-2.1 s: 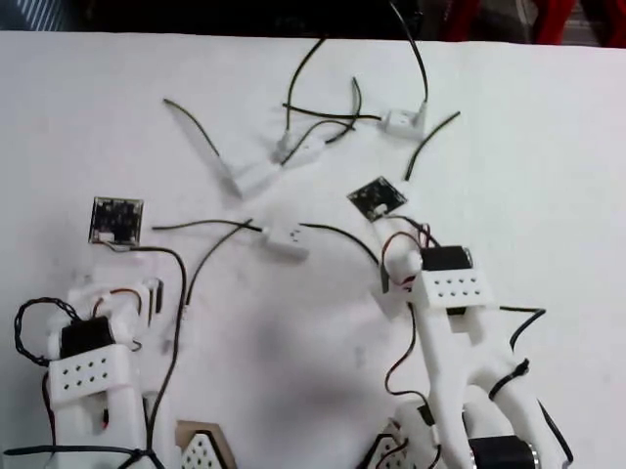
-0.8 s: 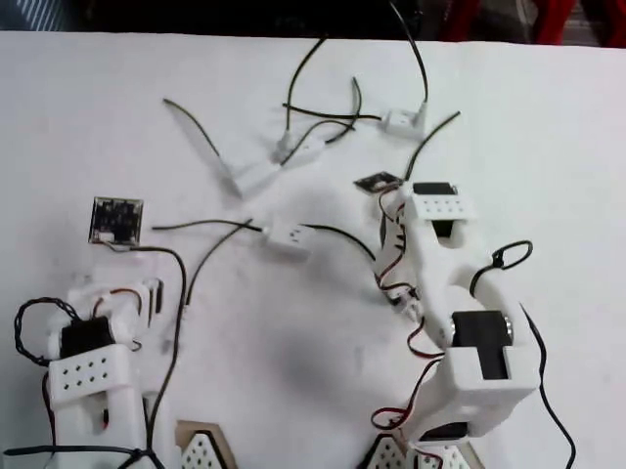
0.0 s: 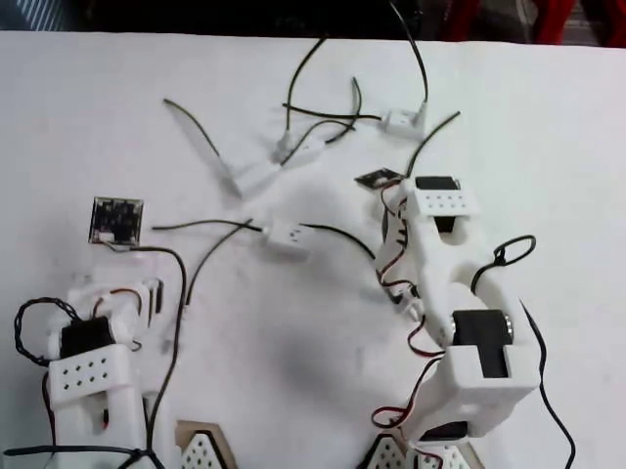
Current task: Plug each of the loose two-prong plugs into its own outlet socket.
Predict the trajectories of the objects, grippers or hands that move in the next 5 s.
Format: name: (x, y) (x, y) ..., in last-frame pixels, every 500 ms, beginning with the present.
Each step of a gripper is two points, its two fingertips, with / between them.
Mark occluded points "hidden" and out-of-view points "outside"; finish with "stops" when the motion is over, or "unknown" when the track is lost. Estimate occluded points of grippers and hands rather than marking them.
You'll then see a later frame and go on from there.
white two-prong plug with black cord: (388, 284) (389, 282) (388, 275) (367, 259) (323, 248) (293, 248) (293, 259) (344, 231) (429, 197) (478, 189) (500, 189)
left gripper: (156, 291)/(147, 291) (156, 291)/(147, 291) (156, 291)/(147, 291) (164, 283)/(153, 283) (193, 249)/(173, 246) (242, 206)/(204, 200) (290, 226)/(256, 209) (276, 226)/(247, 210) (261, 223)/(239, 210) (317, 215)/(297, 201) (389, 204)/(368, 186)
right gripper: (390, 302)/(412, 294) (390, 300)/(406, 293) (386, 291)/(399, 283) (363, 272)/(375, 265) (318, 258)/(331, 251) (285, 253)/(300, 246) (287, 263)/(301, 254) (333, 229)/(349, 226) (420, 188)/(433, 194) (471, 178)/(484, 187) (494, 179)/(506, 190)

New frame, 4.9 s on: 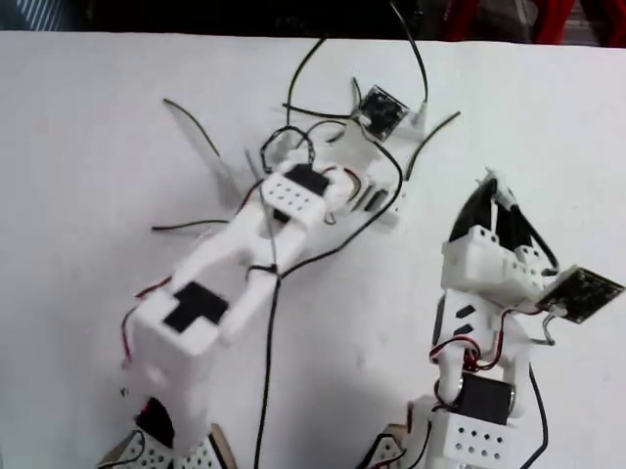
white two-prong plug with black cord: (497, 189) (511, 189) (511, 189) (506, 189) (499, 189) (484, 189) (463, 188) (445, 189) (401, 202) (324, 231) hidden
white outlet socket with black cord: (393, 202) (393, 202) (390, 199) (378, 201) (363, 208) (344, 226) (317, 253) (287, 271) (280, 273) (300, 254) (303, 252)
left gripper: (385, 202)/(364, 186) (405, 209)/(382, 189) (396, 213)/(376, 193) (380, 222)/(362, 199) (359, 235)/(345, 209) (341, 252)/(328, 225) (318, 273)/(304, 247) (294, 285)/(275, 261) (247, 270)/(222, 258) (187, 272)/(163, 271) (167, 281)/(145, 282)
right gripper: (491, 179)/(504, 190) (505, 179)/(516, 191) (505, 179)/(516, 191) (500, 179)/(512, 191) (493, 179)/(505, 191) (477, 179)/(490, 189) (457, 178)/(469, 186) (438, 180)/(452, 186) (393, 197)/(409, 195) (314, 237)/(329, 228) (269, 264)/(282, 254)

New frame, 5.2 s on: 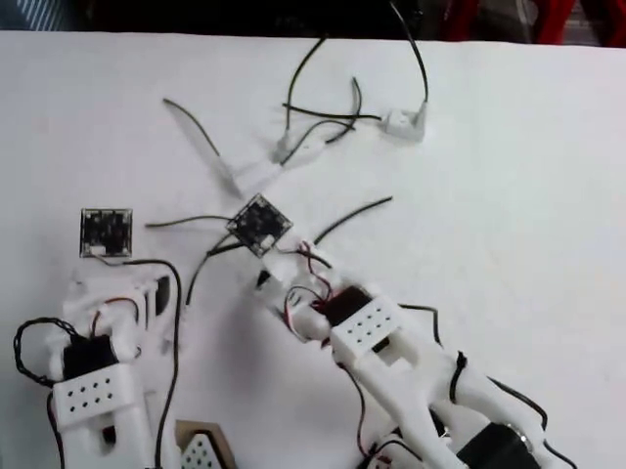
white two-prong plug with black cord: hidden hidden (272, 264) (258, 254) (305, 208) (341, 172) (332, 175) (324, 178) stops
white outlet socket with black cord: (295, 260) (293, 262) (290, 267) (288, 269) (330, 211) (362, 166) (352, 173) (341, 180) stops
white two-prong plug with black cord: (177, 330) (177, 330) (177, 330) (177, 330) (177, 330) (177, 330) (177, 330) (177, 330) (177, 330) (177, 330) (188, 343)
left gripper: (167, 281)/(146, 282) (167, 281)/(146, 282) (167, 281)/(146, 282) (167, 281)/(146, 282) (167, 281)/(146, 282) (165, 281)/(144, 282) (155, 280)/(133, 282) (145, 279)/(122, 282) (130, 276)/(109, 281) stops
right gripper: (263, 269)/(276, 258) (257, 270)/(270, 259) (259, 279)/(273, 269) (254, 269)/(268, 258) (290, 219)/(306, 209) (311, 185)/(330, 176) (279, 214)/(298, 203) (246, 244)/(266, 231) (199, 274)/(218, 260) (187, 284)/(206, 271) (192, 284)/(206, 275)

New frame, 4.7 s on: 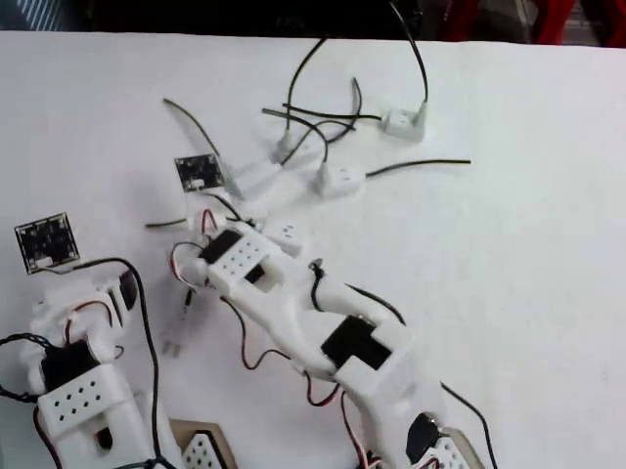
white two-prong plug with black cord: (177, 330) (196, 351) (259, 319) (291, 255) (285, 251) (268, 247) (261, 248) (256, 248) (252, 248) (248, 248) (246, 248)
right gripper: (188, 284)/(206, 273) (194, 284)/(206, 277) (226, 261)/(236, 254) (286, 239)/(296, 232) (280, 236)/(294, 227) (272, 241)/(293, 225) (248, 265)/(268, 246) (245, 264)/(265, 245) (242, 262)/(260, 246) (240, 261)/(255, 247) (241, 262)/(253, 251)

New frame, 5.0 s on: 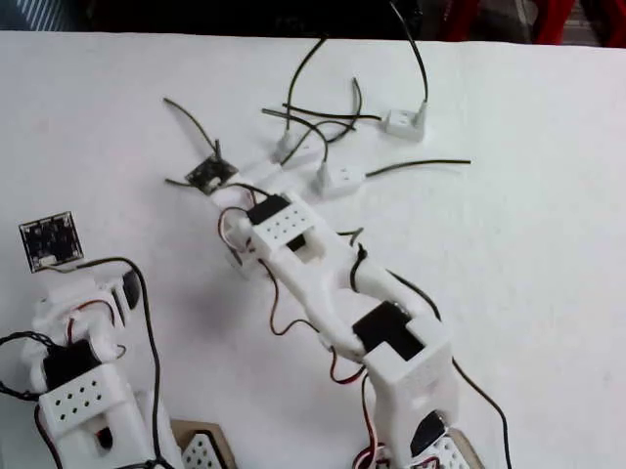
white two-prong plug with black cord: (246, 248) (252, 239) (240, 258) (250, 279) (274, 248) (371, 183) (413, 155) (416, 153) (417, 153) stops
white outlet socket with black cord: hidden hidden (280, 231) (280, 231) (280, 231) (280, 231) (280, 231) (275, 233) (266, 237) (241, 244) (248, 294)
white socket with inserted plug: (252, 179) (252, 179) (252, 179) (252, 179) (252, 179) (252, 179) (252, 179) (258, 177) (267, 174) stops
left gripper: (133, 275)/(111, 280) (131, 271)/(110, 277) (170, 226)/(128, 228) (239, 212)/(183, 204) (263, 238)/(217, 219) (269, 229)/(235, 213) (289, 215)/(258, 204) (287, 223)/(263, 215) (266, 247)/(252, 239) (252, 240)/(241, 232) (253, 238)/(243, 231)
right gripper: (241, 262)/(253, 251) (247, 253)/(260, 243) (242, 276)/(255, 265) (240, 282)/(254, 271) (260, 258)/(274, 249) (359, 178)/(374, 182) (403, 145)/(418, 154) (407, 144)/(421, 152) (408, 144)/(422, 152) stops

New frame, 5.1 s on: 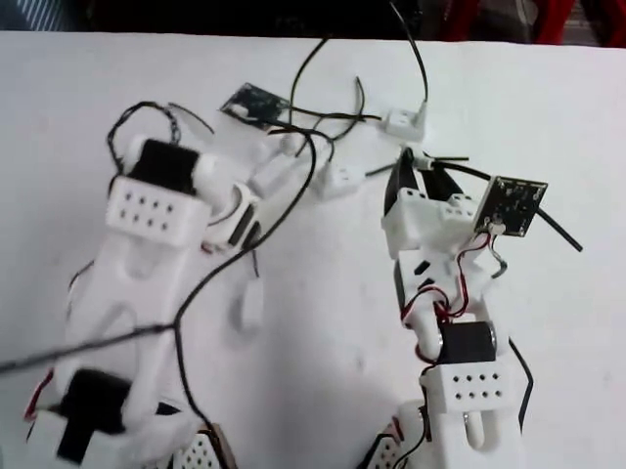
white two-prong plug with black cord: (418, 158) (418, 158) (418, 158) (418, 158) (424, 157) (457, 149) (457, 149) (457, 149) (457, 149) (457, 149) (432, 158)
white outlet socket with black cord: (251, 306) (251, 306) (252, 303) (262, 292) (275, 294) (275, 301) (271, 300) (267, 291) (266, 281) (277, 267) (283, 259)
left gripper: (253, 238)/(244, 232) (240, 284)/(230, 277) (245, 296)/(233, 286) (271, 300)/(254, 280) (253, 309)/(252, 281) (252, 321)/(259, 291) (266, 320)/(275, 292) (278, 312)/(282, 283) (289, 300)/(286, 270) (297, 270)/(280, 245) (276, 236)/(249, 218)
right gripper: (408, 148)/(423, 157) (408, 148)/(423, 157) (408, 148)/(423, 157) (408, 148)/(423, 157) (415, 146)/(429, 155) (448, 137)/(463, 146) (448, 137)/(463, 146) (448, 137)/(463, 146) (448, 137)/(463, 146) (448, 137)/(463, 146) (420, 148)/(437, 154)

